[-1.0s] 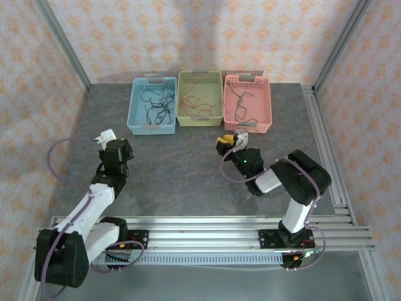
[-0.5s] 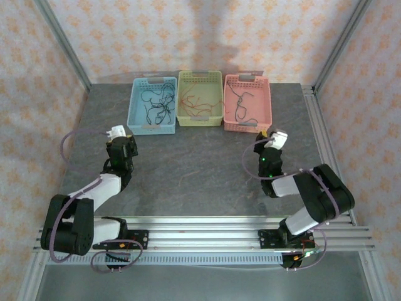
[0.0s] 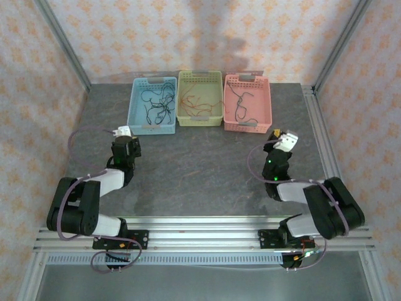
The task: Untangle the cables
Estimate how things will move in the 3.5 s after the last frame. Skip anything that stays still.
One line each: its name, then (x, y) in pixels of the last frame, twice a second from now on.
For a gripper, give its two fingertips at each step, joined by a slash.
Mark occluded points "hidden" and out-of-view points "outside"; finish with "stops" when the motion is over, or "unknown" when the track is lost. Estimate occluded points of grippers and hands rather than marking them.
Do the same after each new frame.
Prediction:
robot's left gripper: (121, 141)/(132, 139) (121, 141)/(133, 139) (125, 139)/(141, 139) (123, 139)/(145, 138) stops
robot's right gripper: (280, 130)/(288, 134) (284, 132)/(292, 136) (287, 133)/(295, 136) (284, 138)/(292, 141) (280, 135)/(291, 138) (275, 134)/(296, 141) (272, 134)/(293, 140) (271, 136)/(292, 141)

